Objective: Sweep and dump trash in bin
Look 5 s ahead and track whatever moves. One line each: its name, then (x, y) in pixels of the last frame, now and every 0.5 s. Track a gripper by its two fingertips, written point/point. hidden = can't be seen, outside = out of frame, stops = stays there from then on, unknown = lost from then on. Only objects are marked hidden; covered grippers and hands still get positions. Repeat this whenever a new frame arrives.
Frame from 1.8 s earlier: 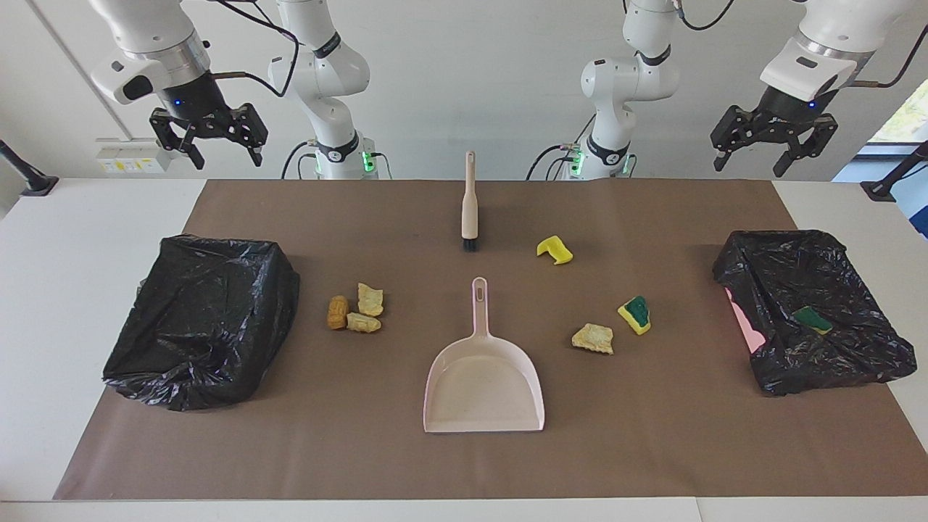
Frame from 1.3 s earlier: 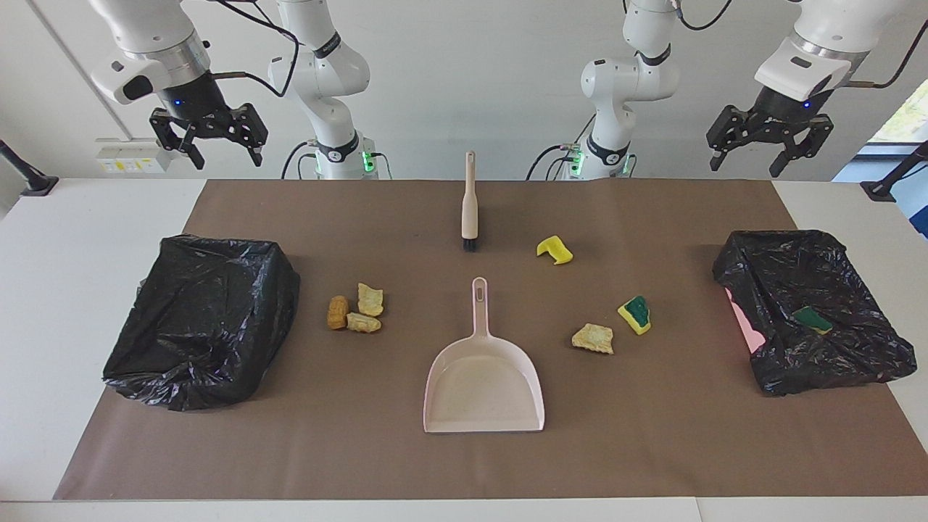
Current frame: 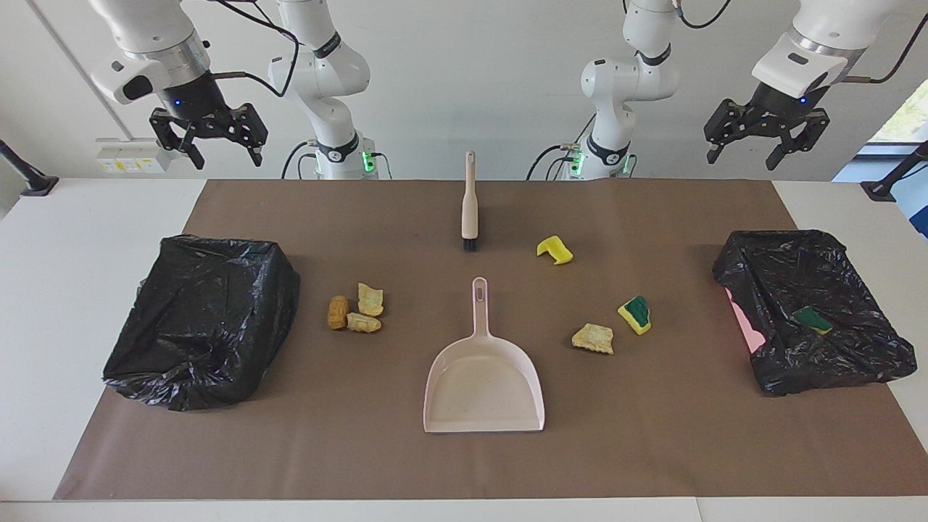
robot's left gripper: (715, 160)/(770, 165) (718, 160)/(773, 165) (719, 160)/(774, 164) (719, 160)/(774, 164) (712, 159)/(767, 165) (623, 151)/(672, 159) (516, 161)/(556, 168) (459, 163)/(493, 169) (451, 164)/(484, 169) (455, 173)/(480, 176) (465, 176)/(474, 177)
robot's right gripper: (204, 165)/(257, 163) (224, 167)/(278, 163) (240, 198)/(293, 195) (265, 222)/(318, 218) (286, 224)/(338, 217) (287, 224)/(339, 218) (304, 234)/(355, 229) (381, 283)/(429, 283) (438, 305)/(483, 305) (460, 311)/(503, 310) (460, 310)/(501, 309)

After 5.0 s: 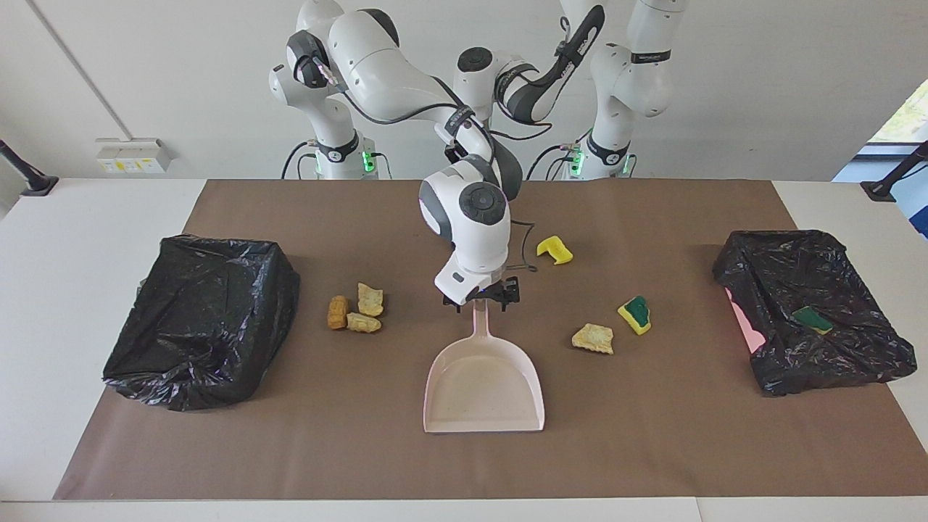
pink dustpan: (483, 371) (483, 371) (483, 372) (482, 373) (478, 306) (474, 280) (477, 276) stops
beige hand brush with black bristles: hidden hidden (551, 215) (600, 233) (653, 269) (661, 283) (636, 289) (613, 290) (562, 276) (544, 250) (556, 236)
green and yellow sponge piece: (635, 315) (635, 315) (635, 315) (635, 315) (635, 315) (635, 315) (615, 312) (593, 308) (537, 290) (492, 275) (482, 272)
large pale bread-like scrap: (593, 338) (593, 338) (593, 338) (593, 338) (593, 338) (593, 338) (593, 338) (587, 339) (562, 340) (550, 341) (550, 341)
robot's left gripper: (466, 176)/(475, 177) (502, 173)/(512, 173) (556, 180)/(566, 179) (616, 207)/(627, 204) (638, 241)/(648, 239) (641, 248)/(652, 247) (620, 254)/(631, 254) (592, 249)/(603, 250) (533, 227)/(543, 230) (527, 206)/(537, 207) (548, 192)/(558, 190)
robot's right gripper: (460, 310)/(501, 309) (469, 315)/(489, 314) (465, 318)/(479, 316) (424, 294)/(436, 285) (421, 266)/(427, 255) (419, 260)/(423, 249) (425, 260)/(429, 249) stops

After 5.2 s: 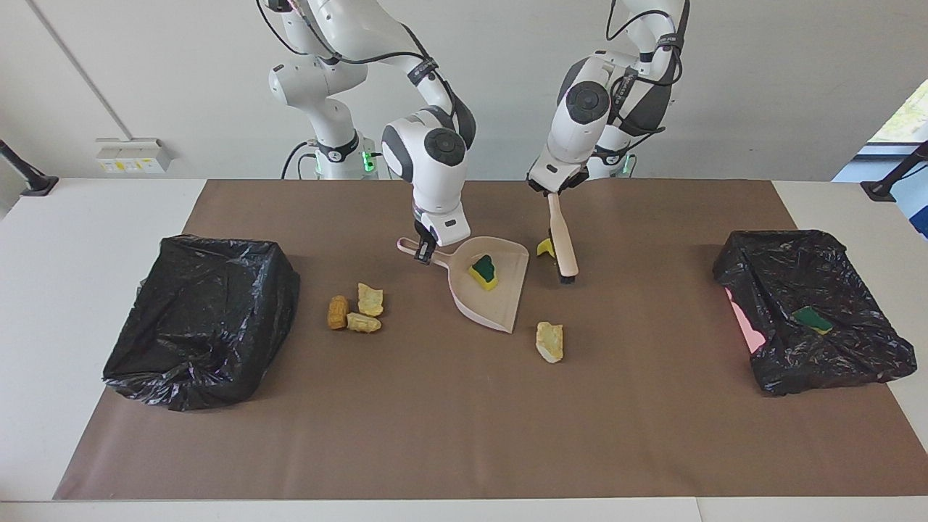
beige hand brush with black bristles: (561, 235) (581, 208) (561, 203) (553, 221) (527, 247) (518, 251) (577, 298) (612, 348) (597, 340) (567, 303) (531, 276)
yellow sponge scrap: (554, 249) (554, 249) (554, 249) (554, 252) (516, 286) (493, 293) (492, 293) (492, 293) (492, 293) (488, 292) (476, 290)
large pale bread-like scrap: (550, 341) (550, 341) (550, 341) (550, 341) (550, 341) (550, 341) (550, 341) (550, 341) (546, 336) (529, 311) (505, 280)
robot's left gripper: (553, 187)/(562, 183) (544, 182)/(552, 176) (523, 186)/(530, 181) (512, 207)/(519, 203) (505, 214)/(515, 214) (531, 221)/(542, 223) (600, 283)/(612, 286) (625, 309)/(636, 314) (615, 295)/(625, 302) (572, 259)/(579, 266) (548, 244)/(558, 248)

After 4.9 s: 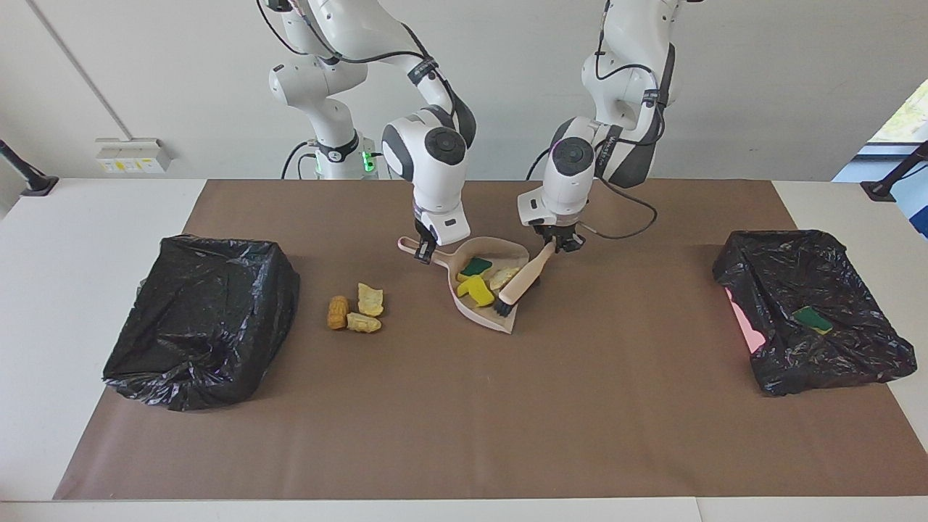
pink dustpan: (481, 278) (481, 278) (479, 278) (341, 269) (239, 262) (194, 261) (172, 262) (162, 260) (156, 255) (145, 247) (145, 236)
beige hand brush with black bristles: (526, 276) (547, 280) (557, 274) (509, 222) (478, 189) stops
yellow sponge scrap: (476, 290) (476, 290) (473, 290) (329, 281) (222, 273) (185, 273) (184, 278) (191, 278) (209, 272) (216, 268) (217, 266)
green and yellow sponge piece: (474, 270) (474, 270) (471, 270) (341, 258) (243, 248) (200, 248) (184, 253) (189, 255) (219, 256) (239, 262) (242, 265)
large pale bread-like scrap: (505, 280) (509, 283) (508, 284) (370, 275) (267, 267) (234, 269) (234, 288) (234, 295) (233, 296) (226, 297) (224, 297)
robot's left gripper: (547, 245)/(556, 250) (549, 241)/(560, 241) (528, 216)/(539, 215) (485, 172)/(494, 172) (467, 160)/(476, 160) (466, 164)/(475, 164) (457, 175)/(486, 172) (490, 207)/(530, 210) (592, 200)/(643, 207) (692, 160)/(751, 168) (714, 132)/(772, 140)
robot's right gripper: (426, 262)/(430, 252) (425, 262)/(430, 252) (384, 251)/(390, 240) (275, 236)/(286, 226) (148, 223)/(162, 213) (105, 235)/(116, 224) (91, 243)/(97, 230) (79, 242)/(82, 228) (83, 236)/(84, 221) (79, 227)/(80, 212) (92, 203)/(93, 188)

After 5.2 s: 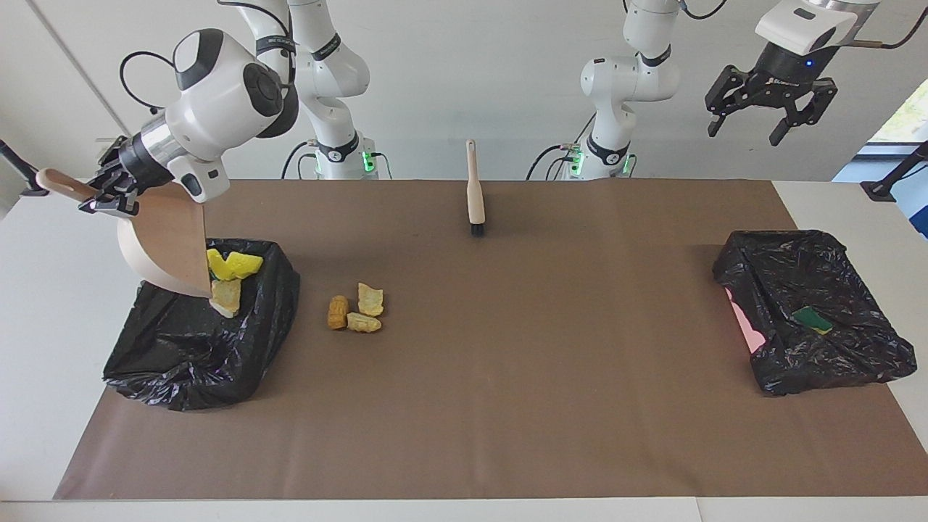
pink dustpan: (148, 232) (247, 237) (306, 256) (389, 291) (448, 320) (491, 357) (493, 364) stops
yellow sponge scrap: (219, 265) (235, 270) stops
robot's left gripper: (712, 131)/(768, 138) (709, 126)/(764, 133) (707, 128)/(762, 134) (707, 127)/(762, 134) (708, 127)/(763, 133) (708, 126)/(763, 133) (708, 126)/(763, 133) (708, 126)/(763, 133) (708, 126)/(763, 133) (708, 126)/(763, 133) (688, 136)/(743, 142)
robot's right gripper: (104, 190)/(106, 174) (181, 190)/(187, 178) (279, 222)/(291, 215) (401, 242)/(415, 240) (471, 282)/(485, 283) (486, 305)/(500, 305) (478, 305)/(499, 305) (458, 250)/(500, 250) (463, 183)/(500, 180) (458, 163)/(491, 159) (454, 164)/(486, 160)

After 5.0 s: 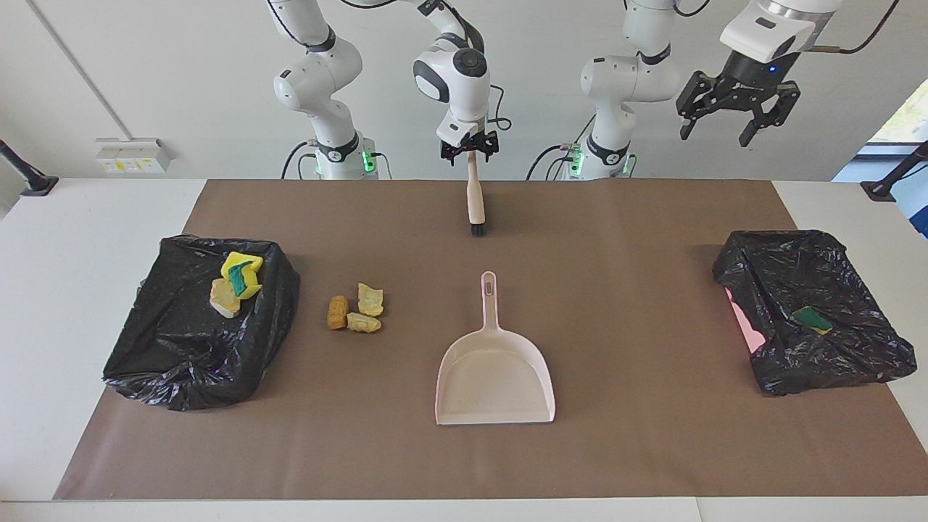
pink dustpan: (493, 364) (493, 364) (493, 364) (493, 364) (493, 364) (493, 364) (505, 374) (506, 367) (499, 334) (496, 307) (499, 297)
beige hand brush with black bristles: (474, 193) (474, 193) (474, 193) (464, 194) (429, 204) (393, 217) (316, 274) (309, 284) (350, 276) (381, 271) (386, 270)
orange-brown nugget: (338, 312) (338, 312) (338, 312) (338, 312) (338, 312) (338, 312) (338, 312) (338, 312) (373, 301) (400, 294) (405, 293)
pale yellow chip-like scrap: (370, 299) (370, 299) (370, 299) (370, 299) (370, 299) (370, 299) (370, 299) (370, 299) (399, 292) (422, 287) (426, 286)
pale yellow oblong nugget: (362, 322) (362, 322) (362, 322) (362, 322) (362, 322) (362, 322) (362, 322) (362, 322) (394, 316) (419, 311) (423, 310)
robot's left gripper: (682, 141)/(737, 147) (562, 217)/(611, 225) (497, 268)/(541, 274) (467, 295)/(508, 299) (468, 304)/(508, 308) (481, 313)/(494, 314) (498, 316)/(512, 317) (537, 304)/(548, 312) (542, 296)/(548, 307) (549, 280)/(553, 291) (551, 274)/(555, 285)
robot's right gripper: (454, 164)/(486, 161) (455, 167)/(486, 163) (466, 168)/(475, 167) (458, 168)/(467, 167) (415, 174)/(425, 173) (365, 201)/(376, 201) (308, 234)/(319, 234) (307, 243)/(318, 243) (346, 238)/(356, 237) (375, 232)/(385, 230) (393, 231)/(403, 229)

